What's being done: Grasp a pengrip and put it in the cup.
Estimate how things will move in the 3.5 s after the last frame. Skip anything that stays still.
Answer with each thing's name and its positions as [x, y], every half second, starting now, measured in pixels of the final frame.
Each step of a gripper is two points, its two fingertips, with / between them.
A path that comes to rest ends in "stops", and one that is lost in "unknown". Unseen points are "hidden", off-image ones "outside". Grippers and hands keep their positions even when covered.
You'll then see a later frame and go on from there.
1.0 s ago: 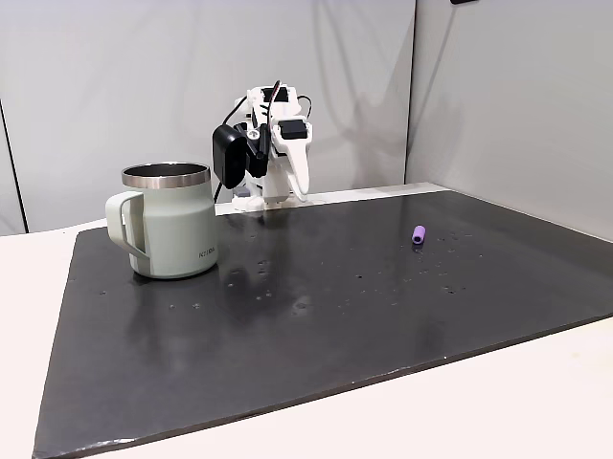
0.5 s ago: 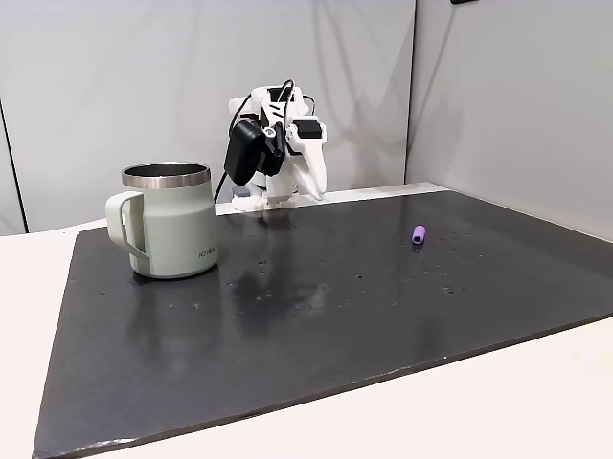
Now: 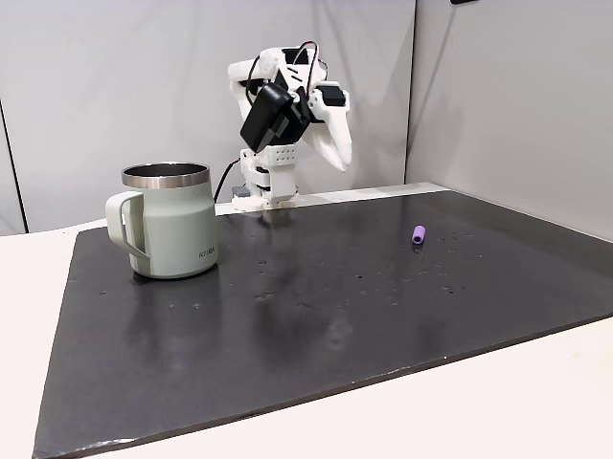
purple pen grip: [419, 234] [419, 234] [419, 234] [419, 234] [409, 224] [327, 190] [246, 155] [180, 128]
white robot gripper: [344, 171]/[348, 164] [388, 205]/[397, 202] [401, 230]/[429, 233] [405, 238]/[427, 240] [403, 227]/[418, 229] [324, 191]/[330, 192] [244, 156]/[243, 156] [180, 127]/[173, 127]

